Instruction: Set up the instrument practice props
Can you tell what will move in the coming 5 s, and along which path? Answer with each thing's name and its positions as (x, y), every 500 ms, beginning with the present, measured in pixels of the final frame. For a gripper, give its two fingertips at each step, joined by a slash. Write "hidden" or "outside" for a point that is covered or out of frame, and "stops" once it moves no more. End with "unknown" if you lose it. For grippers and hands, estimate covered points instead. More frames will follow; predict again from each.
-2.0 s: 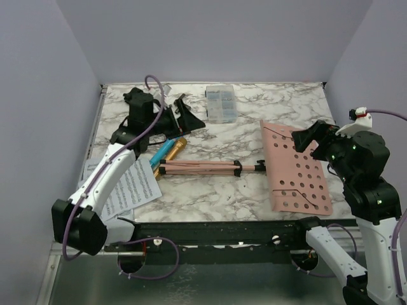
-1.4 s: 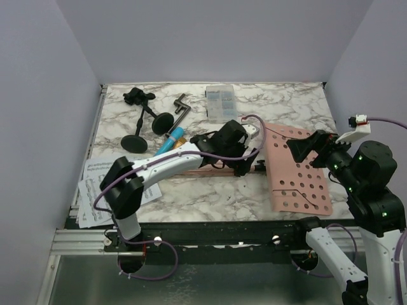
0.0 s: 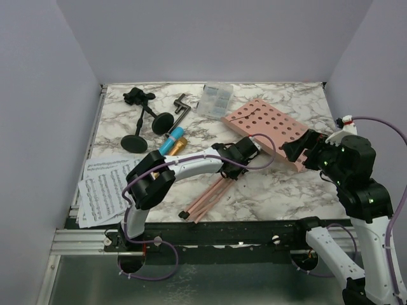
pink music stand: (258, 144) (259, 146) (261, 147) (262, 145) (264, 144) (266, 145) (289, 137) (280, 110) (265, 79) (257, 61) (258, 64)
robot's left gripper: (232, 174)/(234, 175) (231, 177)/(232, 179) (232, 177)/(234, 178) (234, 177)/(236, 178) (237, 178)/(238, 178) (238, 180)/(239, 181) (248, 168)/(264, 176) (229, 135)/(245, 143) (216, 129)/(233, 134) (216, 137)/(230, 139) (233, 138)/(243, 142)
robot's right gripper: (284, 144)/(305, 150) (293, 145)/(312, 161) (313, 147)/(325, 166) (298, 152)/(303, 165) (295, 153)/(297, 159) (293, 154)/(293, 154) (309, 139)/(310, 139) (332, 88)/(333, 88) (327, 63)/(327, 63) (301, 71)/(301, 71) (300, 79)/(300, 79)

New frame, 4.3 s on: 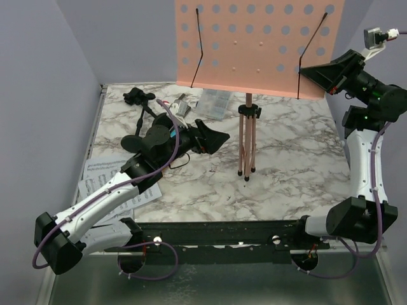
pink music stand: (256, 60) (258, 63) (259, 65) (257, 71) (254, 77) stops
robot's left gripper: (213, 132)/(229, 134) (227, 134)/(236, 136) (229, 135)/(237, 138) (227, 131)/(238, 133) (238, 125)/(240, 126) (226, 134)/(228, 135) stops
robot's right gripper: (302, 69)/(302, 69) (299, 78)/(299, 78) (300, 83)/(300, 83) (299, 90)/(299, 90) (296, 112)/(296, 112) (297, 105)/(297, 105) (297, 102)/(299, 100) (308, 99)/(325, 96) (339, 118)/(360, 130) (276, 151)/(286, 151) (254, 153)/(262, 145)

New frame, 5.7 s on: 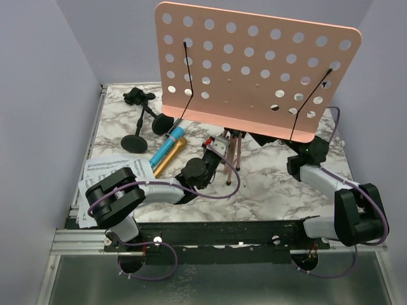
pink music stand: (252, 78) (243, 73) (233, 68) (229, 67) (247, 66) (274, 68) (284, 76) (286, 71) (282, 74) (279, 71) (278, 66)
robot's left gripper: (225, 135)/(228, 136) (225, 135)/(228, 136) (221, 133)/(224, 134) (223, 134)/(226, 135) (229, 135)/(232, 137) (230, 137)/(233, 139) (231, 137)/(234, 140) (219, 133)/(232, 142) (221, 141)/(237, 143) (220, 129)/(236, 137) (232, 127)/(239, 134)
robot's right gripper: (244, 125)/(248, 112) (230, 116)/(233, 101) (224, 106)/(225, 101) (225, 104)/(226, 100) (238, 103)/(239, 99) (254, 91)/(255, 88) (258, 110)/(260, 106) (258, 104)/(259, 100) (257, 105)/(258, 100) (256, 102)/(257, 97) (255, 95)/(256, 91)

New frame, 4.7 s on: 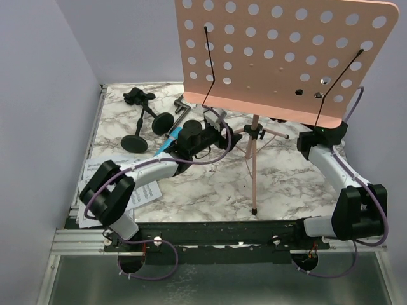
pink music stand: (279, 70) (278, 64) (286, 59) (290, 55) (283, 57) (275, 61) (267, 64) stops
robot's left gripper: (228, 124)/(242, 135) (231, 125)/(236, 130) (218, 124)/(231, 135) (238, 105)/(254, 114) (257, 111)/(269, 118) (258, 118)/(262, 120) (248, 120)/(252, 123) stops
robot's right gripper: (255, 100)/(257, 95) (255, 92)/(257, 87) (259, 84)/(261, 81) (264, 80)/(266, 77) (265, 77)/(268, 74) (266, 86)/(275, 81) (268, 128)/(284, 129) (253, 139)/(258, 141) (249, 135)/(250, 138) (254, 145)/(253, 148) (255, 148)/(264, 147)

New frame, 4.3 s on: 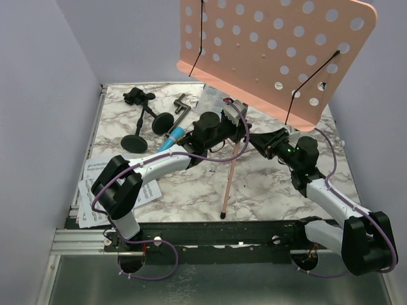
robot's right gripper: (250, 136)/(251, 139) (254, 145)/(256, 148) (253, 155)/(263, 144) (251, 147)/(258, 134) (244, 145)/(250, 133) (243, 141)/(247, 132) (243, 140)/(248, 133) (249, 134)/(251, 135) (249, 137)/(249, 137) (245, 147)/(245, 151) (249, 141)/(255, 140)

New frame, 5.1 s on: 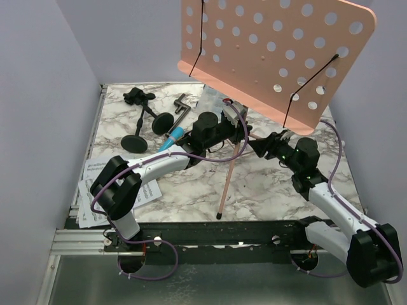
robot's right gripper: (249, 142)/(256, 140) (246, 140)/(252, 136) (247, 133)/(252, 133) (247, 138)/(249, 138) (246, 141)/(246, 141) (249, 142)/(245, 155) (247, 151)/(258, 148) (247, 152)/(257, 138) (245, 150)/(252, 137) (244, 145)/(249, 138) (244, 143)/(246, 142)

